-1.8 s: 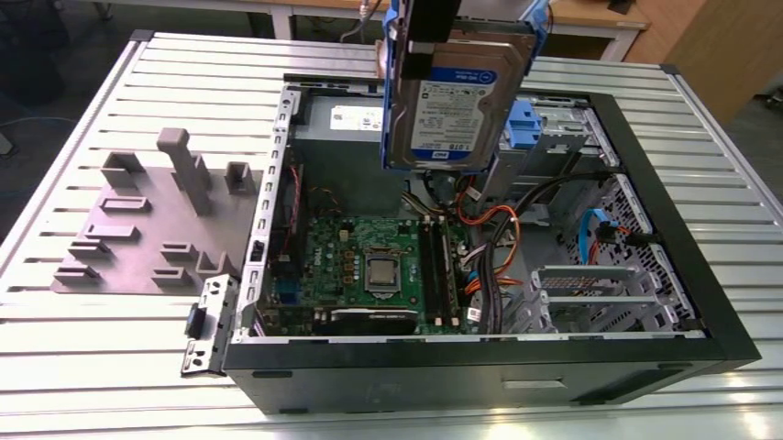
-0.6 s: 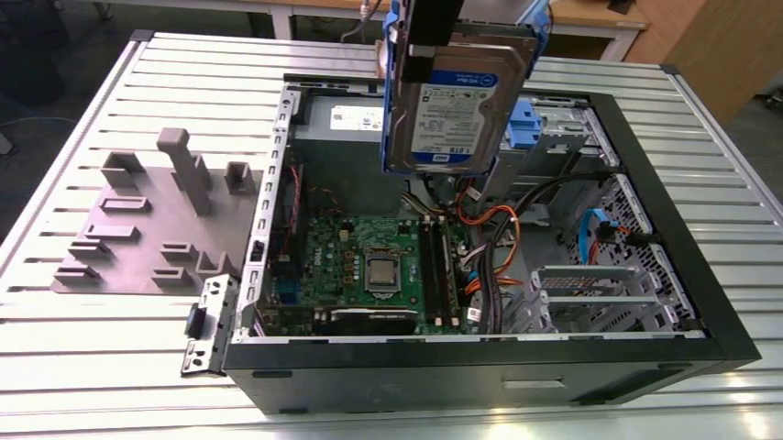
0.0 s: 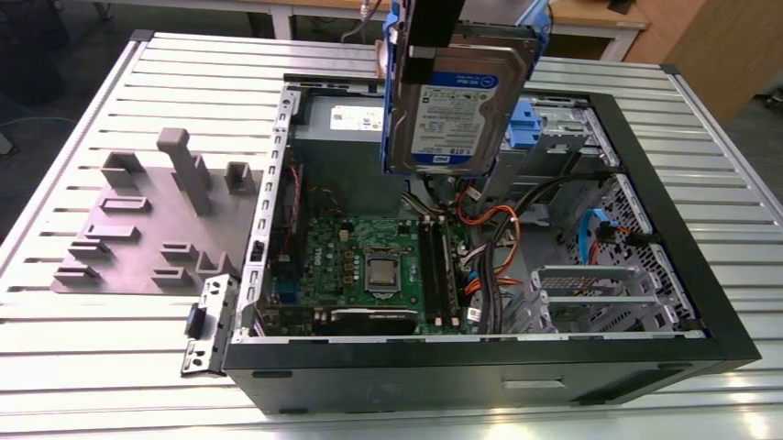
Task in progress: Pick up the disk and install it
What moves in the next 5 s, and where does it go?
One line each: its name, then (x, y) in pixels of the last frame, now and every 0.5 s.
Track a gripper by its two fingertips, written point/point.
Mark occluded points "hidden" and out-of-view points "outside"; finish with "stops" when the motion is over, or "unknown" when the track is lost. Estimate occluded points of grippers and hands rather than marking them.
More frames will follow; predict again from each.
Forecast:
hard disk in blue caddy: (455, 101) (455, 102) (455, 103) (455, 103) (456, 106) (458, 110) (460, 115) (463, 120) (467, 122) (472, 125) (476, 127)
black two-finger gripper: (416, 82)/(416, 68) (416, 83)/(416, 69) (416, 83)/(416, 70) (416, 83)/(416, 70) (416, 87)/(416, 74) (417, 92)/(417, 78) (419, 97)/(419, 84) (421, 101)/(421, 88) (426, 104)/(426, 90) (431, 106)/(430, 92) (436, 109)/(434, 94)

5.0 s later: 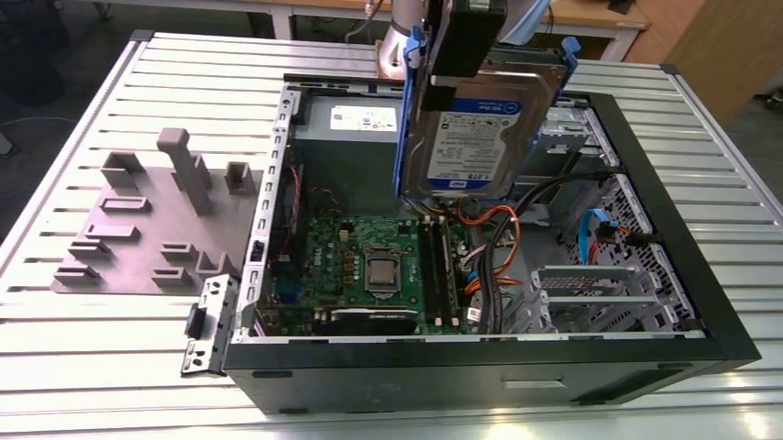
hard disk in blue caddy: (476, 127) (476, 129) (477, 130) (479, 133) (483, 138) (486, 144) (490, 149) (497, 153) (502, 154) stops
black two-finger gripper: (436, 109)/(434, 94) (436, 111)/(435, 96) (436, 113)/(435, 98) (438, 116)/(437, 101) (442, 121)/(440, 107) (445, 127)/(443, 112) (449, 132)/(447, 118) (455, 136)/(453, 121) (461, 137)/(458, 123) stops

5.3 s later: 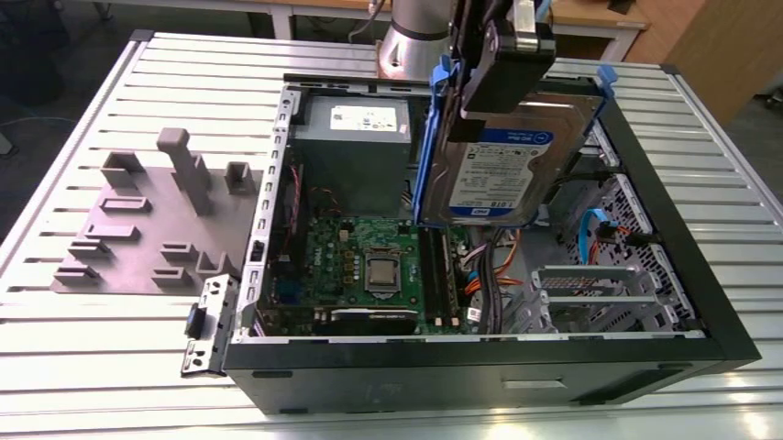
hard disk in blue caddy: (504, 156) (508, 157) (512, 163) (517, 171) (525, 176) (531, 179) (532, 180) (533, 181) (536, 185) (547, 190) (558, 195)
black two-finger gripper: (464, 141)/(461, 126) (467, 141)/(465, 127) (471, 147)/(468, 132) (475, 155)/(472, 139) (484, 162)/(481, 146) (490, 166)/(487, 150) (492, 166)/(488, 150) (492, 167)/(489, 151) (495, 172)/(492, 156) (508, 177)/(503, 161) (520, 182)/(516, 166)

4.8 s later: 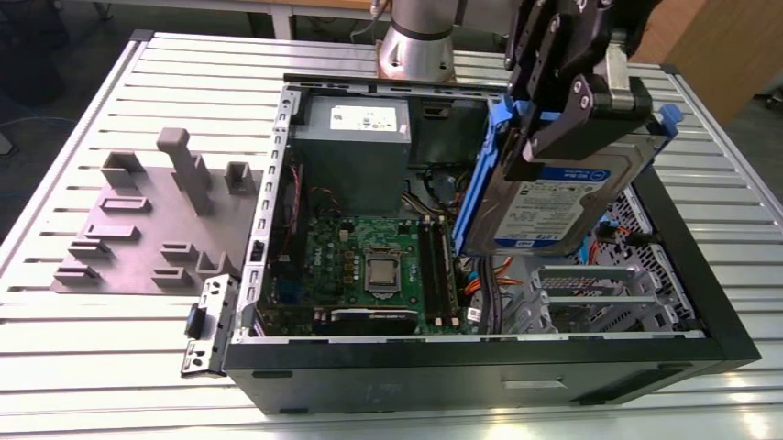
hard disk in blue caddy: (557, 193) (561, 198) (571, 202) (584, 203) (592, 208) (598, 213) (600, 214) (603, 216) (605, 218) (614, 220) (627, 223)
black two-finger gripper: (519, 180)/(514, 164) (523, 185)/(518, 169) (535, 189)/(530, 174) (549, 192)/(543, 176) (558, 198)/(552, 182) (565, 203)/(559, 187) (568, 205)/(562, 189) (570, 207)/(564, 191) (573, 209)/(567, 192) (583, 212)/(577, 195) (600, 215)/(593, 198)

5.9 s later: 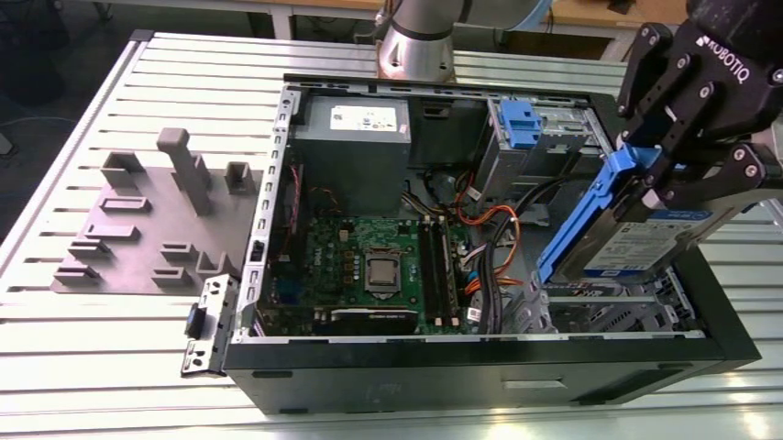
hard disk in blue caddy: (651, 229) (652, 233) (652, 236) (652, 238) (650, 241) (649, 244) (648, 245) (644, 250) (620, 270) (595, 290) (576, 307)
black two-finger gripper: (629, 220)/(621, 204) (631, 225)/(624, 208) (631, 228)/(624, 211) (631, 231)/(624, 214) (629, 235)/(622, 218) (628, 238)/(621, 221) (628, 240)/(619, 220) (628, 241)/(617, 219) (621, 242)/(612, 221) (615, 243)/(607, 222) (607, 243)/(602, 226)

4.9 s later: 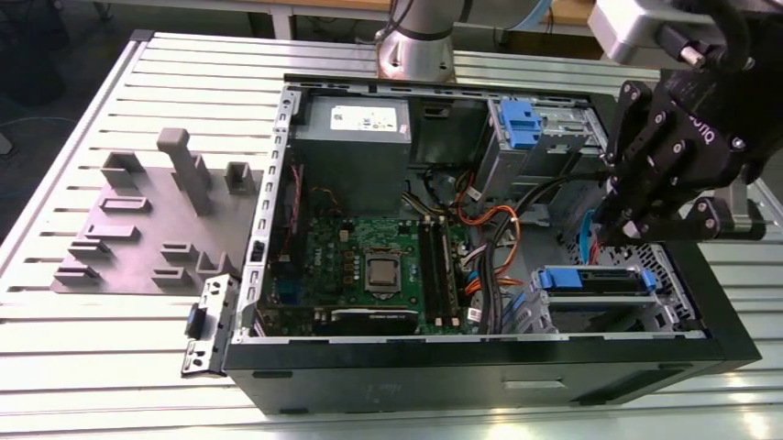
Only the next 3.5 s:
black two-finger gripper: (611, 244)/(603, 224) (601, 243)/(599, 235) (596, 249)/(594, 244) (591, 255)/(590, 251) (586, 261)/(585, 256) (582, 266)/(580, 261) stops

